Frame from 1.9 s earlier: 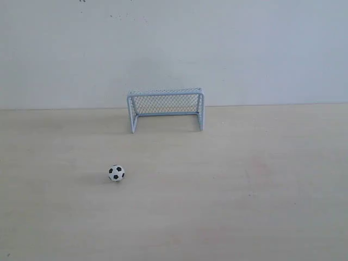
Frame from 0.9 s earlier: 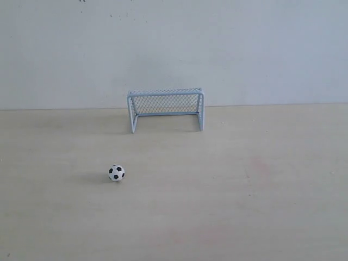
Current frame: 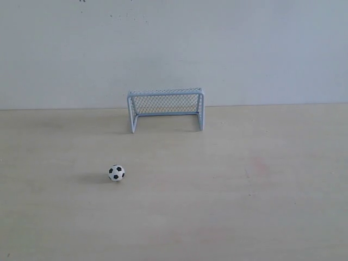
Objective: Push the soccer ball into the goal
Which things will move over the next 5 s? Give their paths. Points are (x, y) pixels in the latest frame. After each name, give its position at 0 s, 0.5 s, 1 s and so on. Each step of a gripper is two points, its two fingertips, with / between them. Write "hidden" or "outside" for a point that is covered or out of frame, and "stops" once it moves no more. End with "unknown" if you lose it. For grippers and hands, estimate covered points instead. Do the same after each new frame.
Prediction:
black and white soccer ball: (116, 173) (116, 173) (116, 173) (116, 173) (116, 173) (116, 173) (116, 173) (116, 173) (192, 114) (160, 114) (155, 114)
robot's left gripper: outside outside (18, 86)/(17, 88) (66, 129)/(66, 131) (90, 154)/(89, 156) (82, 166)/(80, 168) (93, 178)/(91, 179) (98, 184)/(96, 186) (148, 87)/(148, 88) (109, 133)/(108, 135) (95, 162)/(94, 165)

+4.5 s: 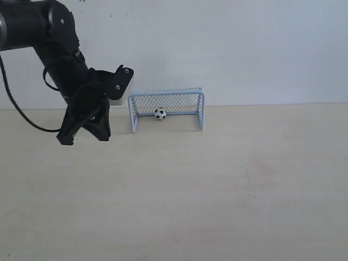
black and white soccer ball: (160, 114) (155, 114) (149, 115) (143, 116) stops
robot's left gripper: (109, 133)/(108, 135) (95, 162)/(94, 165) outside outside outside outside outside outside outside outside outside

